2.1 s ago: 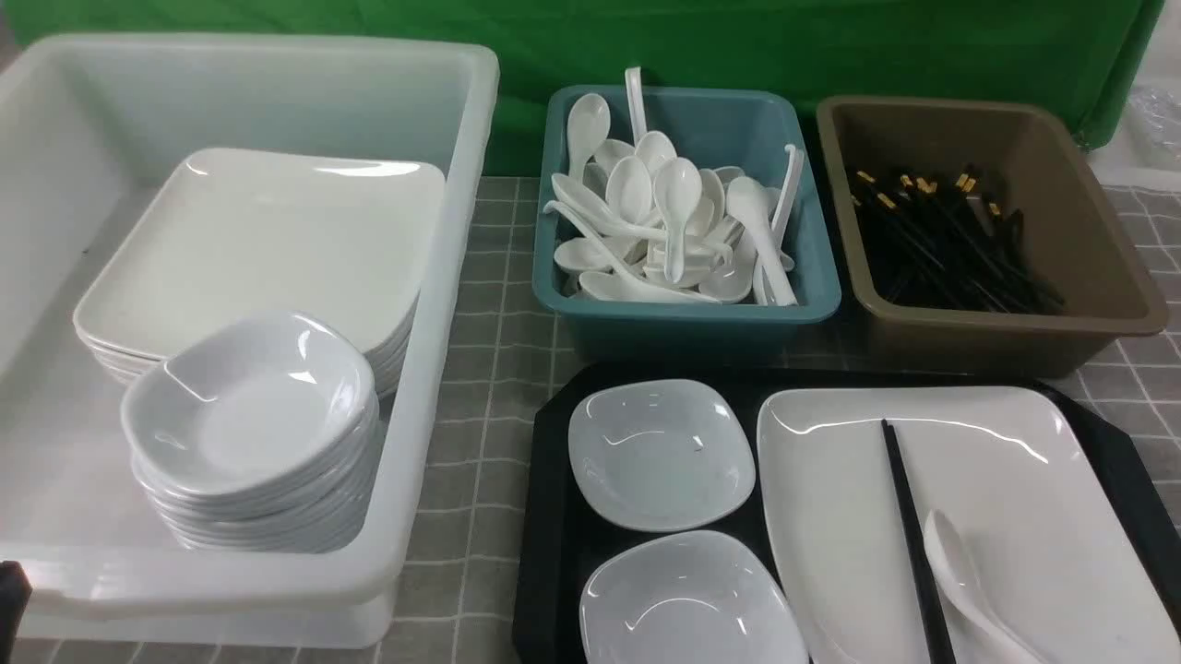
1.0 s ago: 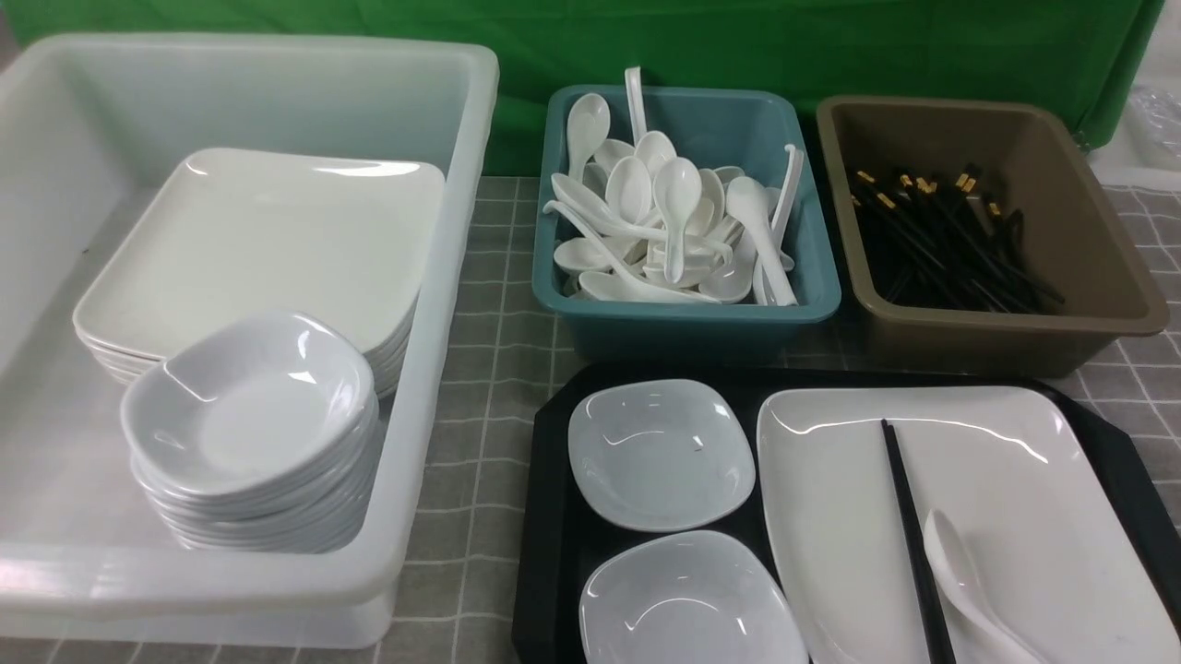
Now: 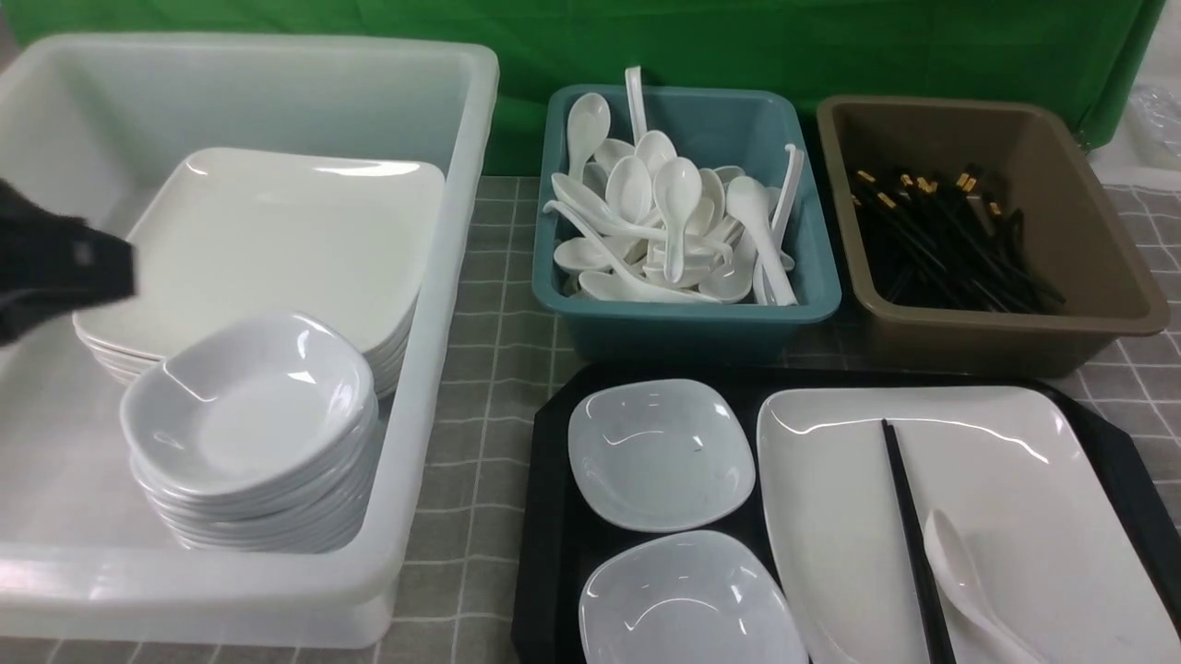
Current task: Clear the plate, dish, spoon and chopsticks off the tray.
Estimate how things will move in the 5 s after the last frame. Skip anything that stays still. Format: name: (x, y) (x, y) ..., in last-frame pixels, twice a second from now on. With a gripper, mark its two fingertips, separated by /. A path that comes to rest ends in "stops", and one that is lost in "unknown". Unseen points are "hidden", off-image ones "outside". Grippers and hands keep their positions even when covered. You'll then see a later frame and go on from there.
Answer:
white soup spoon: (978, 598) (978, 598) (978, 598) (985, 578) (968, 405) (789, 155) (716, 202) stops
pair of black chopsticks: (917, 552) (917, 552) (917, 552) (917, 552) (917, 552) (917, 552) (917, 552) (917, 552) (925, 552) (941, 487) (950, 324)
robot's left gripper: (108, 257)/(108, 256) (543, 465)/(543, 465) (711, 525)/(711, 525) (726, 504)/(726, 505) (668, 332)/(668, 332) (539, 165)/(539, 165) (537, 216)/(538, 216) (576, 403)/(577, 403) (594, 445)/(595, 445) (594, 444)/(594, 444) (706, 240)/(706, 240)
robot's right gripper: outside (1118, 556)/(1121, 555) (1011, 630)/(1069, 599) outside/(1030, 650) (957, 453)/(975, 446) (728, 145)/(746, 143) (787, 166)/(816, 162) (942, 487)/(997, 484) (895, 572)/(966, 569) (919, 574)/(939, 572) (974, 259)/(995, 259)

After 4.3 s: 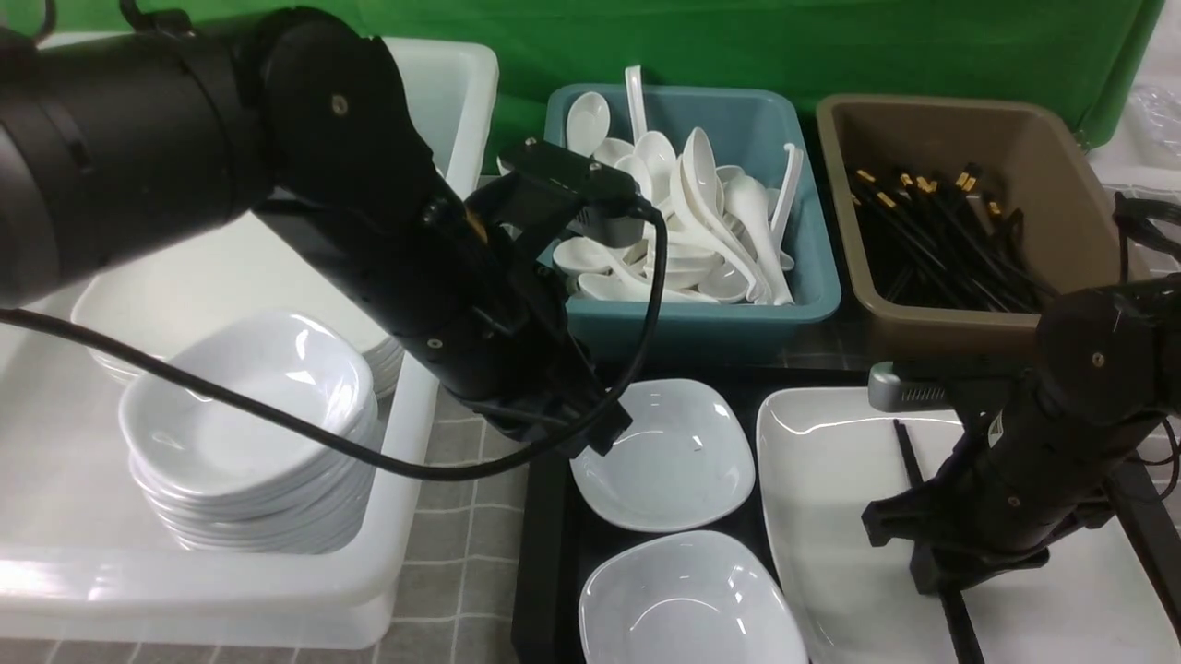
pair of black chopsticks: (937, 552) (947, 389) (956, 227) (946, 163) (915, 231) stops
small white dish: (692, 620) (692, 620) (692, 620) (692, 620) (692, 620) (691, 620) (686, 620) (683, 610) (544, 379) (344, 308) (231, 373)
robot's left gripper: (594, 444)/(595, 444) (622, 390)/(623, 390) (763, 164)/(763, 164) (705, 286)/(705, 286) (648, 459)/(648, 459) (625, 553)/(649, 576) (614, 576)/(656, 615) (634, 600)/(644, 607) (609, 405)/(614, 406) (159, 284)/(163, 282) (100, 390)/(153, 363)
robot's right gripper: (908, 576)/(949, 573) (931, 442)/(952, 440) (986, 125)/(1005, 127) (933, 152)/(976, 156) (1102, 203)/(1106, 202) (1131, 445)/(1134, 444) (1108, 436)/(1111, 434) (1105, 435)/(1109, 433) (1065, 346)/(1067, 343) (661, 351)/(664, 347) (518, 332)/(521, 328)

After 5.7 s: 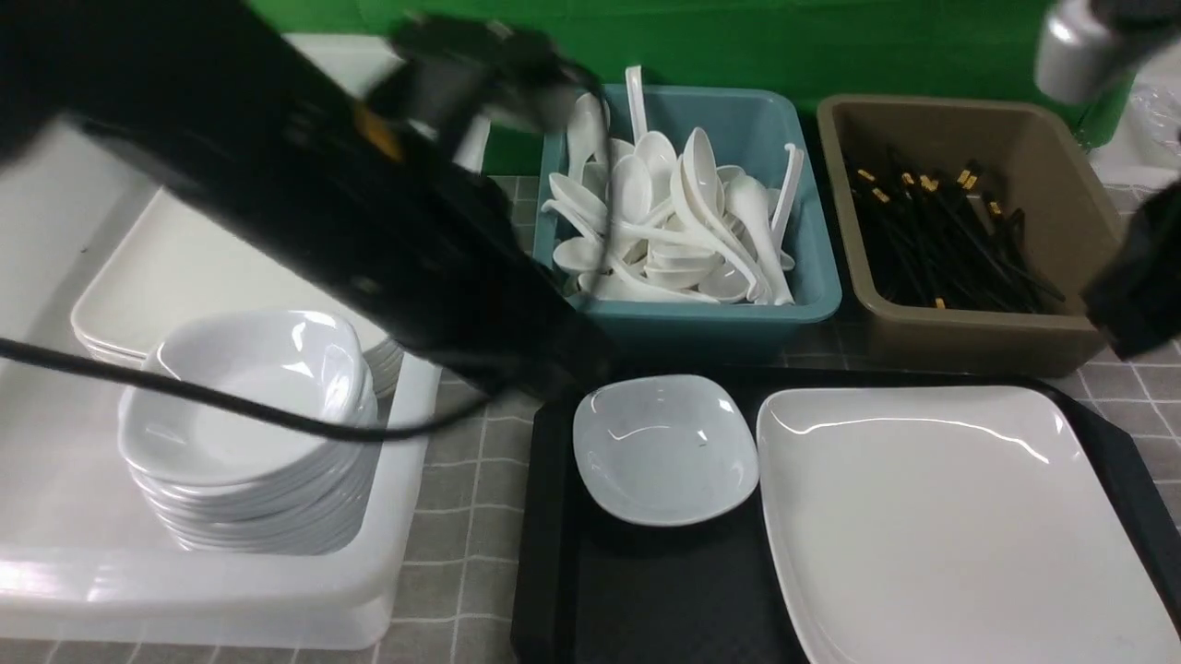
small white dish: (666, 448) (666, 448) (654, 433) (560, 404) (346, 354) (188, 327) (255, 393) (234, 386) (234, 386) (234, 386) hidden
robot's left gripper: (556, 370)/(557, 371) (658, 502)/(694, 566) (659, 505)/(688, 555) (688, 496)/(693, 503) (617, 261)/(621, 264) (289, 307)/(294, 308) (305, 331)/(367, 346) (568, 222)/(610, 223) (745, 393)/(769, 396) (738, 428)/(804, 439) (783, 445)/(819, 453)
robot's right gripper: (1106, 294)/(1111, 291) outside outside outside (1102, 381)/(1106, 379) (671, 316)/(674, 313) (633, 290)/(636, 288) (984, 243)/(988, 241) outside outside outside

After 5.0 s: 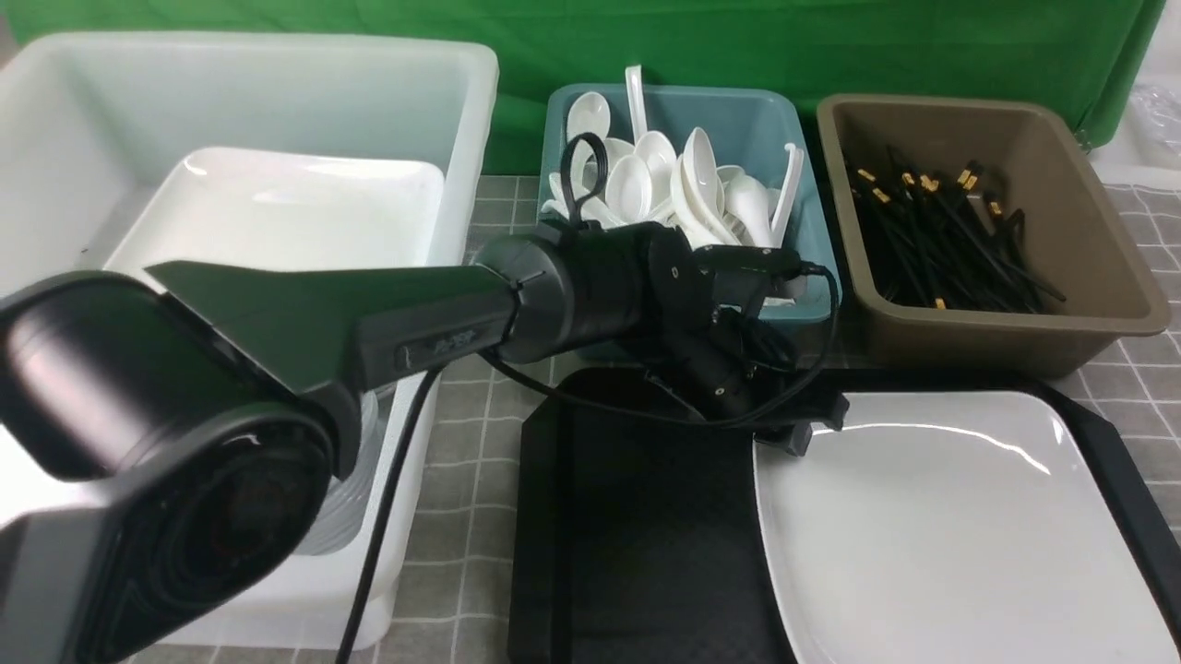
large white square plate: (961, 544) (909, 518) (790, 373) (576, 144) (311, 65) (259, 171) (248, 238) (254, 252) stops
robot's left gripper: (783, 445)/(819, 453) (814, 387)/(822, 390) (725, 235)/(728, 236) outside outside (74, 187)/(75, 184) (68, 271)/(101, 236) (7, 247)/(77, 197) outside (70, 270)/(70, 270) (81, 429)/(81, 429)
robot's right gripper: outside outside outside (982, 104)/(986, 102) (612, 42)/(617, 39) (542, 98)/(546, 95) (543, 101)/(547, 99) (548, 102)/(552, 99) outside outside outside

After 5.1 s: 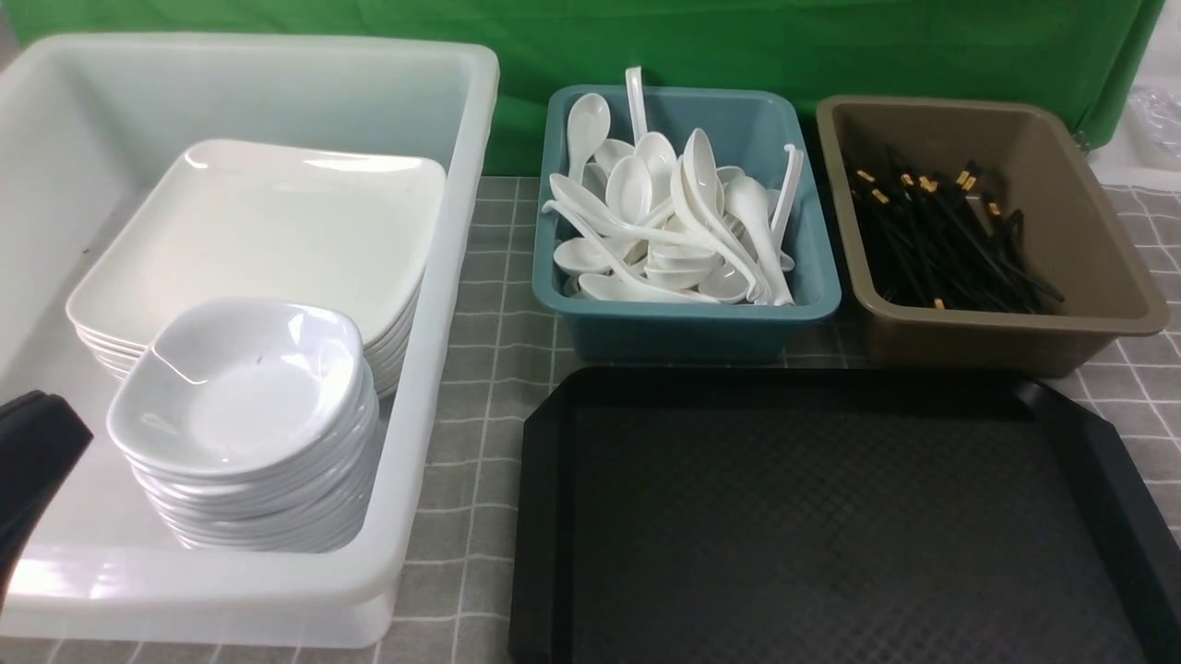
robot's left gripper: (72, 421)/(72, 421) (59, 417)/(59, 417) (17, 480)/(17, 480) (9, 584)/(9, 584) stops

